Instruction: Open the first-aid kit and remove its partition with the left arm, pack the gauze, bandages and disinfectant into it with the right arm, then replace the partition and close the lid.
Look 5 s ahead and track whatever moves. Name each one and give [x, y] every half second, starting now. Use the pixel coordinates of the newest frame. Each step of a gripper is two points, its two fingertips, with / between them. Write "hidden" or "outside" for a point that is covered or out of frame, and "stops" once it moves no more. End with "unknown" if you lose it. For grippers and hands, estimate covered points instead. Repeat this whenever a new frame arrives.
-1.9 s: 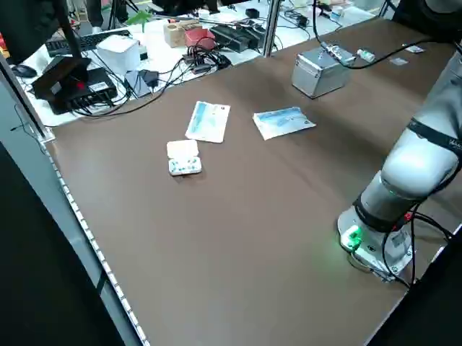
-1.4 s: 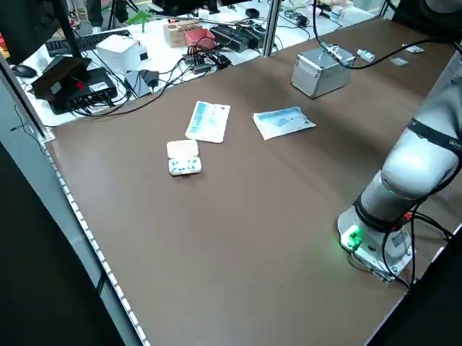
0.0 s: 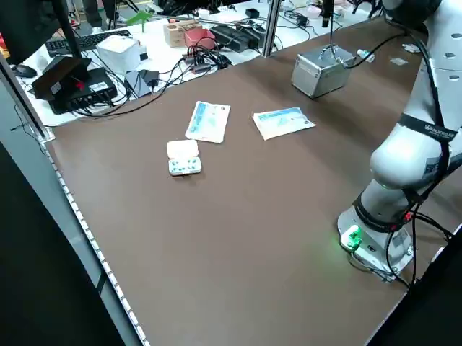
left gripper: [353, 14]/[370, 18] [337, 29]/[354, 35] [328, 40]/[344, 46] [324, 46]/[339, 52] [324, 47]/[338, 54] [324, 48]/[337, 54] [325, 49]/[337, 55] [326, 50]/[336, 55] [328, 51]/[335, 54] stops

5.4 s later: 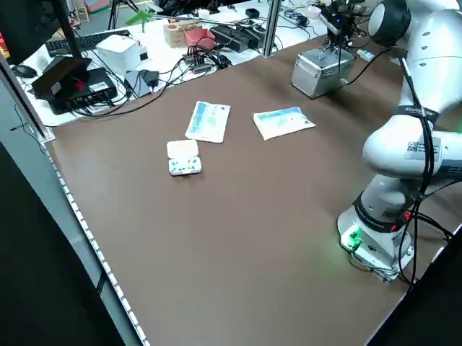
left gripper: [331, 50]/[334, 53] [334, 48]/[337, 50] [336, 45]/[339, 48] [339, 45]/[342, 47] [341, 45]/[344, 48] [344, 46]/[347, 48] [347, 47]/[350, 49] [349, 49]/[352, 52] [350, 51]/[353, 54] [352, 53]/[355, 55] [352, 53]/[358, 56]

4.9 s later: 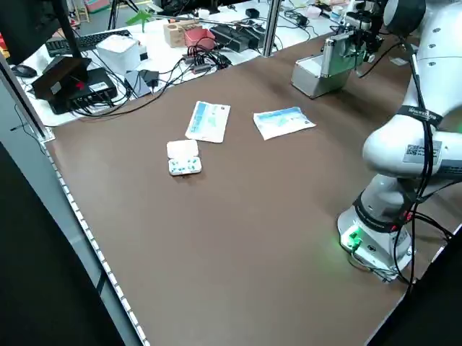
left gripper: [353, 53]/[356, 55] [348, 51]/[362, 58] [341, 48]/[357, 55] [334, 48]/[350, 55] [327, 50]/[342, 57] [322, 51]/[337, 58] [321, 51]/[336, 58] [322, 50]/[337, 56] [325, 45]/[340, 52] outside outside

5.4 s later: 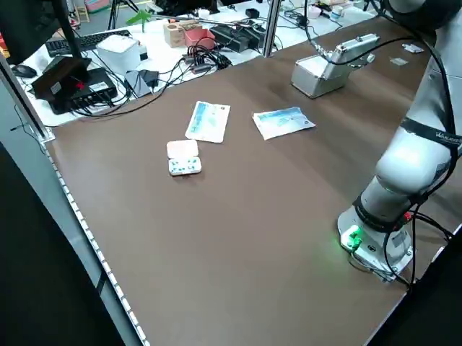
left gripper: outside outside outside [278, 19]/[302, 22] [293, 32]/[313, 32] [308, 45]/[323, 41] [313, 55]/[327, 49] [315, 62]/[327, 56] [316, 69]/[328, 63] [318, 71]/[327, 66] [319, 73]/[325, 69]

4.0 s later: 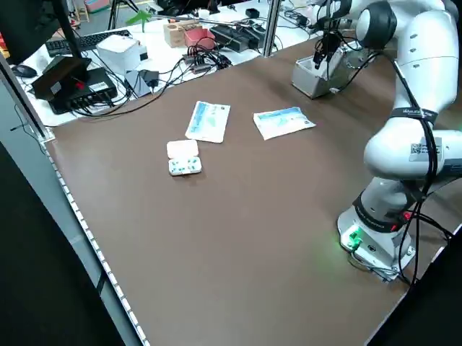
white plastic partition tray: [322, 66] [322, 66] [322, 66] [322, 66] [322, 66] [323, 64] [325, 62] [322, 54] [314, 40] [301, 37] [279, 53]
left gripper: [316, 69]/[328, 63] [318, 71]/[327, 66] [319, 73]/[325, 69] [320, 73]/[325, 69] [322, 71]/[325, 69] [323, 69]/[326, 67] [325, 66]/[328, 64] [322, 59]/[325, 56] [314, 45]/[317, 43] [301, 42]/[304, 40] [278, 59]/[281, 57]

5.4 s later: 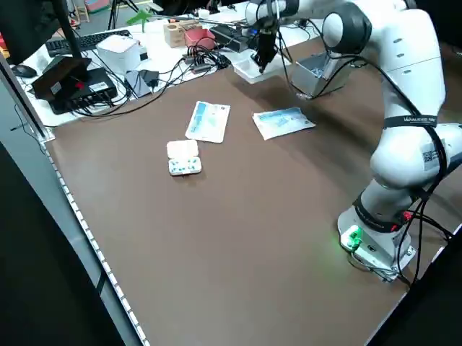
white plastic partition tray: [261, 66] [260, 75] [258, 84] stops
left gripper: [261, 73]/[263, 71] [257, 80]/[262, 77] [254, 87]/[260, 84] outside outside outside outside outside outside outside outside
right gripper: outside outside outside outside outside outside [400, 50]/[410, 52] [399, 54]/[409, 55] [398, 59]/[408, 60] [397, 61]/[406, 61] [395, 61]/[404, 62]

